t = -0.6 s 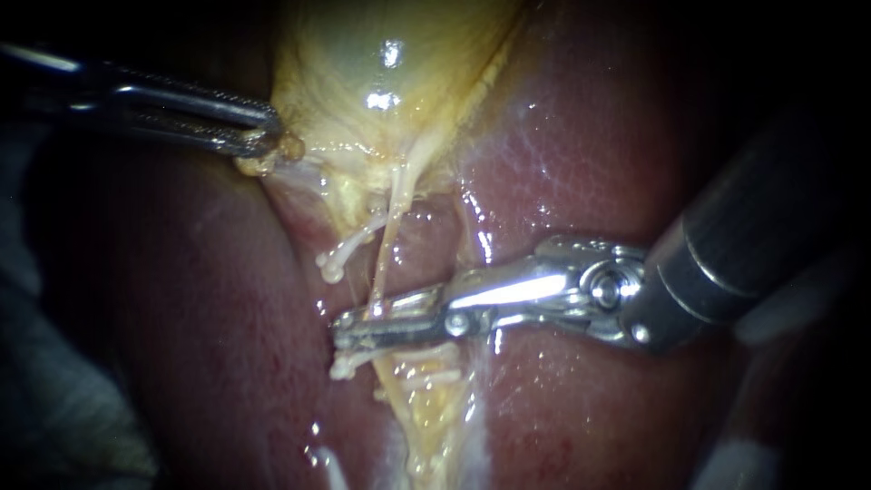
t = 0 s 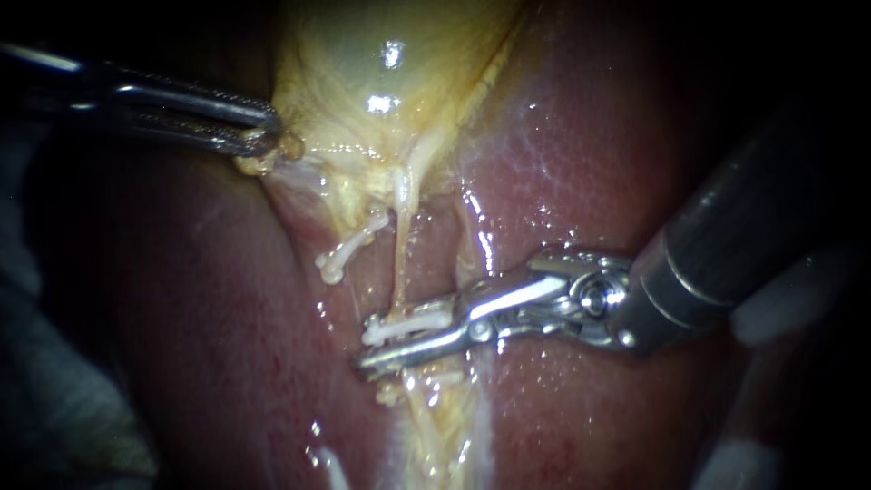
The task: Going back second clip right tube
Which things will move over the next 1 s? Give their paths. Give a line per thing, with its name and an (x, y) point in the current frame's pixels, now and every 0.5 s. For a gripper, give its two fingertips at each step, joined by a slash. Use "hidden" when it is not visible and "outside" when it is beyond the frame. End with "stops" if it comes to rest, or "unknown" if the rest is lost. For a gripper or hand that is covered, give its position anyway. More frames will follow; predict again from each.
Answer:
white surgical clip: (408, 327) (428, 322) (434, 321)
thin pale tissue tube: (400, 278) (421, 275) (425, 275)
right gripper: (358, 367)/(365, 321) (374, 346)/(378, 305) (438, 308)/(446, 246)

